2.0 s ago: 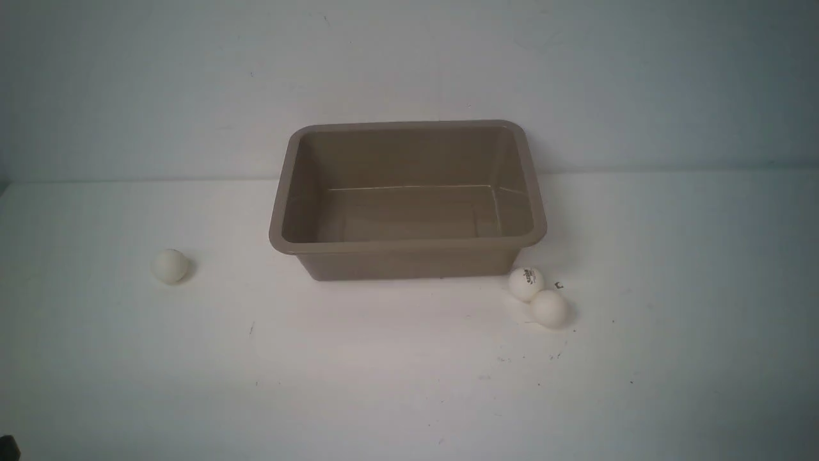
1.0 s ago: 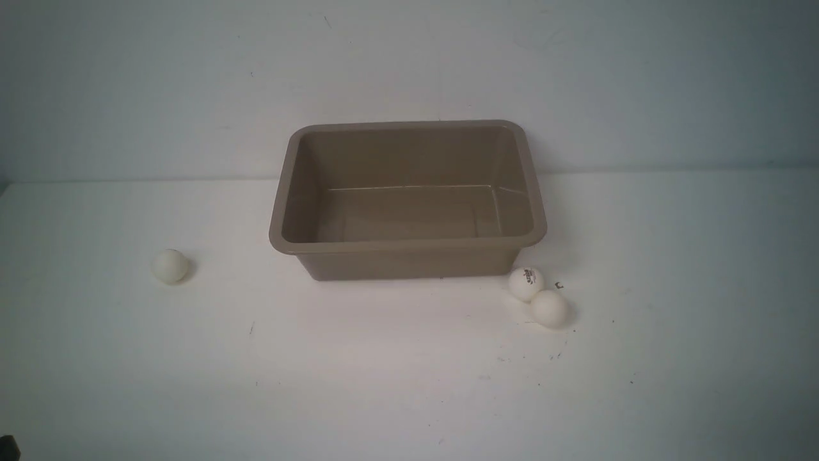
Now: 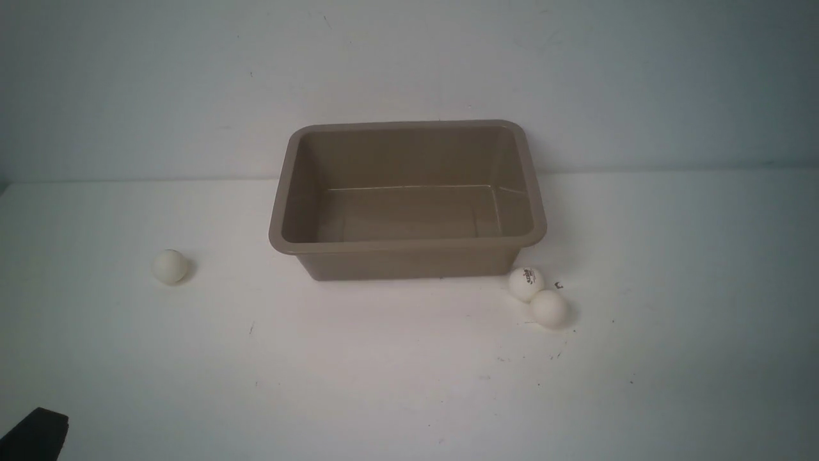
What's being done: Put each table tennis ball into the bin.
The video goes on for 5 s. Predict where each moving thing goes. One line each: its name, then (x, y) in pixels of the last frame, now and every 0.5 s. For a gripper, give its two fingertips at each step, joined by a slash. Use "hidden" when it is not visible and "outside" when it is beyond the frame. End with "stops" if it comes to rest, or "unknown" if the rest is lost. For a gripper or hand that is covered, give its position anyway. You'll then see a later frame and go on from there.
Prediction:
robot's left gripper: (53, 421)/(53, 421) (23, 403)/(23, 403) (65, 414)/(65, 414) (106, 422)/(106, 422) (100, 412)/(100, 412) (91, 297)/(91, 297) (71, 239)/(71, 239) (71, 261)/(71, 261) (74, 284)/(74, 284) (70, 297)/(70, 297) (74, 315)/(74, 315)
robot's right gripper: outside outside outside outside (770, 370)/(770, 370) (726, 297)/(726, 297) (723, 171)/(723, 170) (733, 202)/(733, 202) outside (635, 246)/(636, 246) (542, 279)/(572, 262)

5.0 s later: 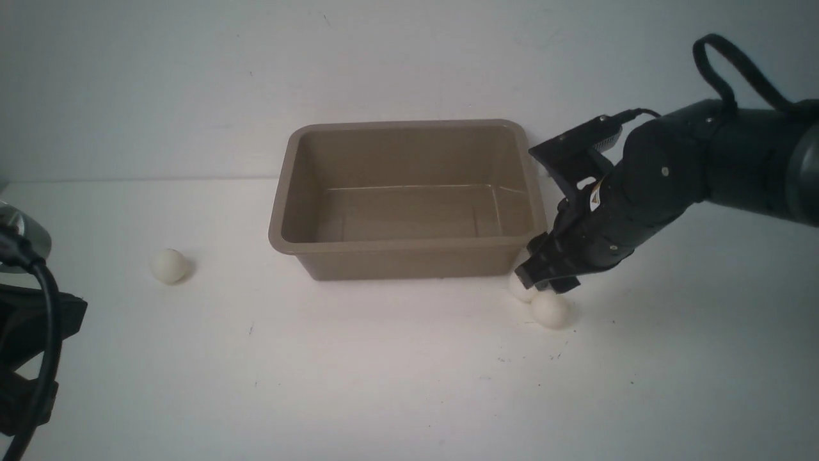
plain white table tennis ball: (549, 307) hidden (551, 313) (528, 276) (484, 208) (459, 206) (432, 218) (410, 199) (400, 192) stops
robot's left gripper: (74, 315)/(74, 315) (74, 315)/(74, 315) (74, 315)/(74, 315) (74, 316)/(75, 316) (74, 316)/(74, 316) (78, 334)/(78, 334) (80, 344)/(80, 344) (81, 347)/(81, 347) stops
robot's right gripper: (542, 279)/(572, 262) (534, 317)/(572, 293) (523, 312)/(553, 295) (532, 336)/(558, 321) (448, 136)/(476, 120) (441, 195)/(476, 174) (530, 113)/(578, 87) (521, 281)/(562, 259) (504, 287)/(544, 266) (504, 288)/(542, 267) (519, 298)/(545, 283)

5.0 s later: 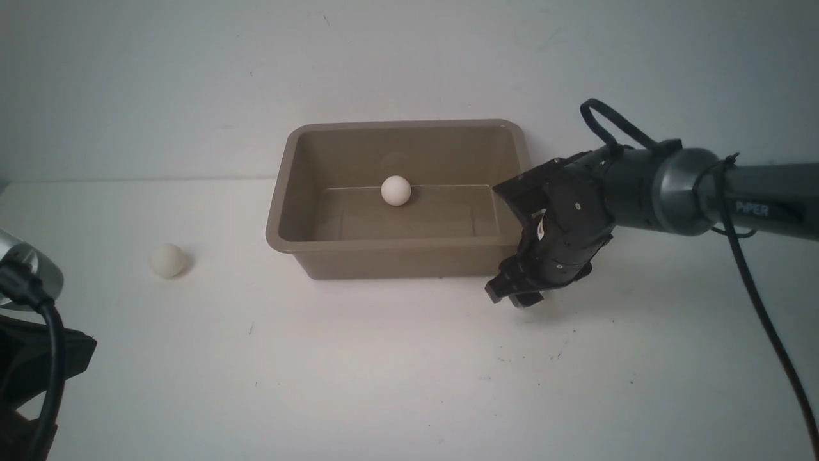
white table tennis ball with logo: hidden hidden hidden (476, 220) (494, 251) hidden hidden hidden hidden hidden hidden
robot's left gripper: (82, 353)/(82, 353) (82, 353)/(82, 353) (81, 349)/(81, 349) (64, 331)/(78, 337) (57, 249)/(91, 255) (100, 222)/(135, 222) (132, 239)/(166, 240) (142, 260)/(175, 262) (172, 256)/(200, 257) (245, 107)/(272, 113) (376, 221)/(398, 231)
robot's right gripper: (519, 298)/(545, 283) (496, 280)/(524, 263) (463, 195)/(491, 178) (463, 206)/(499, 183) (498, 43)/(548, 22) outside outside outside outside outside outside

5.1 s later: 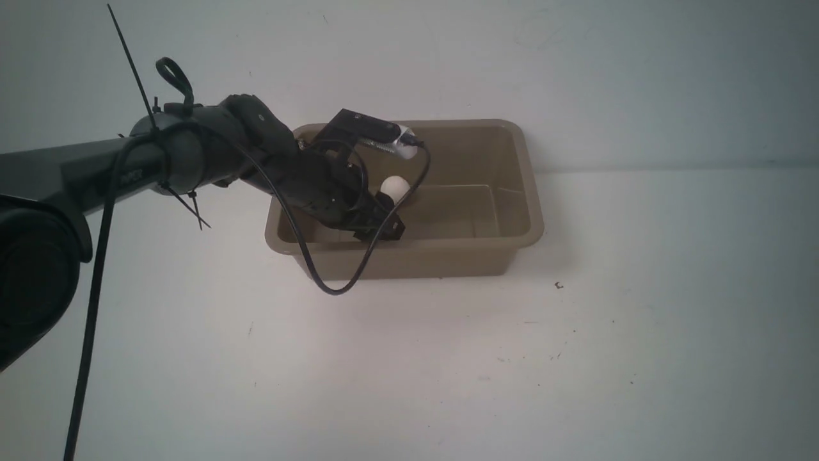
plain white table tennis ball: hidden hidden hidden (390, 253) (371, 251) (367, 252) (364, 252) (384, 250) (385, 251) (378, 251) (370, 251)
plain white table tennis ball: hidden hidden hidden hidden hidden hidden (275, 205) (278, 109) (378, 172) (383, 196) (380, 218)
robot's left gripper: (375, 223)/(400, 234) (238, 65)/(269, 85) (192, 173)/(198, 200) (234, 202)/(237, 229) (266, 197)/(272, 225) (283, 217)/(289, 243) (271, 203)/(281, 222) (267, 99)/(281, 120) (379, 165)/(393, 188) (359, 89)/(370, 103) (237, 86)/(237, 86)

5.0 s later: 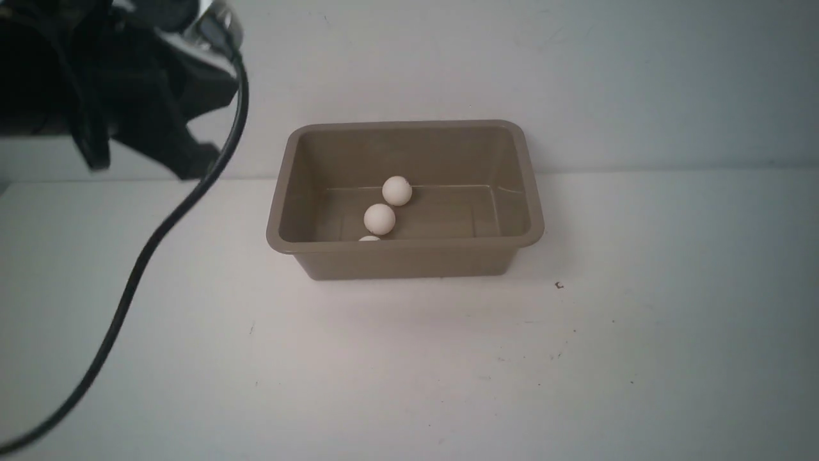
robot's left gripper: (228, 101)/(228, 101) (165, 246)/(165, 246) (149, 261)/(149, 261) outside (11, 420)/(11, 420) outside outside stops

